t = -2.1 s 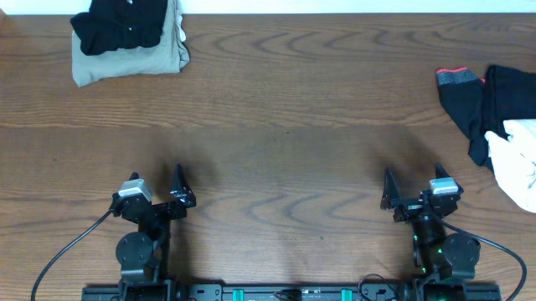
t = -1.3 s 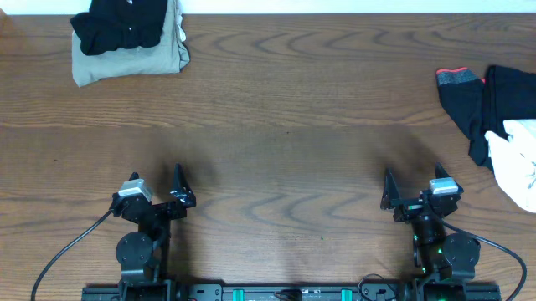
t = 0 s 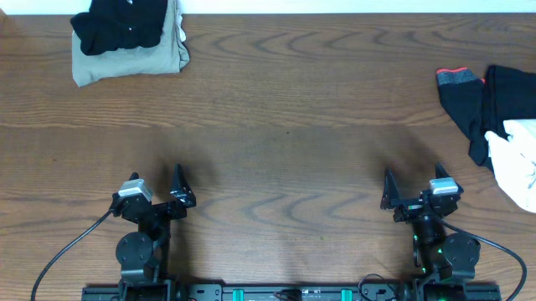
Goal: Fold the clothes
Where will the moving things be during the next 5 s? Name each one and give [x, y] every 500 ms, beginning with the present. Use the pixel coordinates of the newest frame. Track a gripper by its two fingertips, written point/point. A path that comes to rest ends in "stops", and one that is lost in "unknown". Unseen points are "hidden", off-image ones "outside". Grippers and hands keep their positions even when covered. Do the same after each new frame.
white t-shirt: [519, 163] [519, 163] [519, 163] [519, 163] [519, 163] [519, 163] [519, 163] [519, 163] [519, 163] [511, 157] [480, 107]
robot's right gripper: [388, 170]/[434, 165] [388, 170]/[434, 165] [368, 179]/[398, 168] [372, 177]/[404, 159] [437, 109]/[486, 123] [499, 105]/outside [533, 141]/outside [519, 147]/outside [525, 154]/outside outside [518, 81]/[518, 81]

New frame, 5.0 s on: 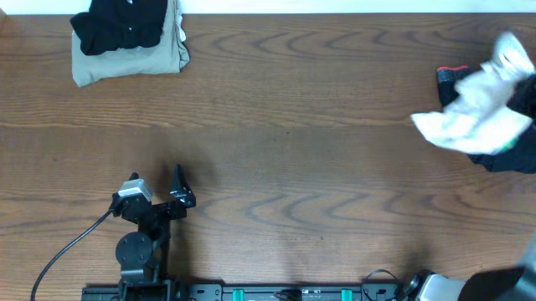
white t-shirt: [480, 107] [382, 92] [376, 104] [281, 148] [281, 148] [281, 148] [281, 148] [281, 148] [279, 148] [287, 148] [325, 154]
robot's right gripper: [518, 81]/[518, 81] [417, 63]/[417, 63] [384, 71]/[384, 71] [285, 100]/[302, 92] [310, 117]/[330, 107] [278, 150]/[296, 135] [307, 170]/[332, 161] [307, 173]/[330, 167] [325, 168]/[325, 168] [324, 137]/[324, 137] [360, 66]/[360, 66]

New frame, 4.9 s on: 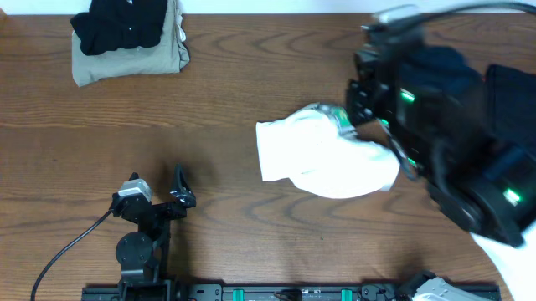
white t-shirt: [325, 154] [327, 156] [327, 156] [327, 156] [327, 155] [325, 150] [320, 130] [328, 132] [324, 135] [323, 133] [321, 130]
robot's left gripper: [138, 174]/[178, 165] [138, 174]/[178, 165] [138, 174]/[178, 165] [138, 174]/[178, 165] [138, 174]/[178, 165] [138, 174]/[178, 165] [138, 174]/[178, 165] [138, 174]/[178, 165] [138, 174]/[178, 165] [182, 161]/[218, 182] [189, 187]/[228, 227]
robot's right gripper: [359, 58]/[359, 58] [337, 125]/[367, 115] [340, 176]/[364, 167] [335, 178]/[356, 170] [349, 175]/[351, 174] [344, 142]/[344, 142] [357, 80]/[357, 80] [358, 88]/[358, 88] [350, 93]/[350, 93] [343, 86]/[343, 86] [334, 78]/[334, 78]

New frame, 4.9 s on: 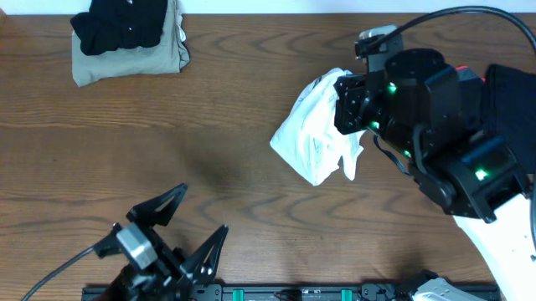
white t-shirt: [321, 127] [324, 143] [331, 143] [336, 139] stops
robot's left gripper: [187, 185]/[227, 225] [192, 188]/[230, 228] [194, 190]/[231, 226] [194, 191]/[231, 226] [202, 193]/[235, 222] [164, 156]/[206, 156] [174, 142]/[212, 128] [251, 170]/[294, 179] [272, 186]/[311, 197] [280, 183]/[318, 193] [280, 183]/[318, 193]
robot's right gripper: [336, 81]/[336, 81] [342, 90]/[342, 90] [363, 54]/[363, 54] [374, 55]/[405, 59] [371, 85]/[421, 91] [367, 87]/[416, 93] [362, 96]/[410, 102] [368, 102]/[412, 111] [398, 102]/[441, 118] stops

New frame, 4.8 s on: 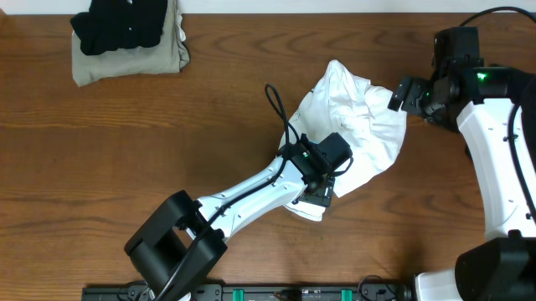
robot's left gripper: [280, 183]/[318, 193] [281, 184]/[320, 194] [298, 190]/[337, 201] [298, 194]/[335, 210] [297, 191]/[333, 208] [299, 195]/[333, 215] [298, 192]/[331, 212] [298, 192]/[319, 205] [296, 194]/[315, 205] [299, 196]/[315, 206] [301, 198]/[316, 207]

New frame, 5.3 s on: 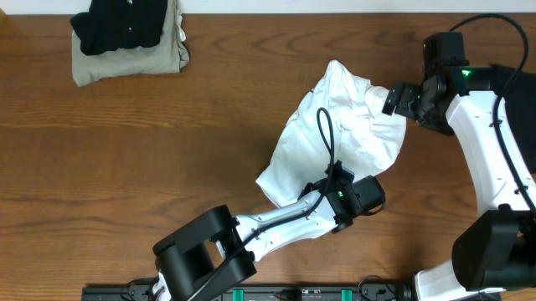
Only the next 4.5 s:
white t-shirt: [334, 141] [334, 141] [334, 141] [334, 141] [334, 141] [334, 142] [334, 148] [326, 156] [300, 153] [272, 152]
robot's left gripper: [307, 198]/[324, 208] [306, 197]/[322, 207] [302, 194]/[318, 203] [301, 194]/[318, 203] [301, 198]/[315, 205] [301, 204]/[302, 205] [292, 175]/[292, 175] [239, 140]/[240, 140] [176, 122]/[177, 121] [128, 123]/[142, 116]
robot's right gripper: [391, 108]/[432, 122] [391, 108]/[432, 123] [391, 109]/[432, 123] [391, 109]/[432, 123] [391, 109]/[432, 123] [391, 108]/[432, 123] [390, 108]/[431, 123] [377, 111]/[416, 127] [362, 114]/[400, 127] [326, 123]/[366, 129]

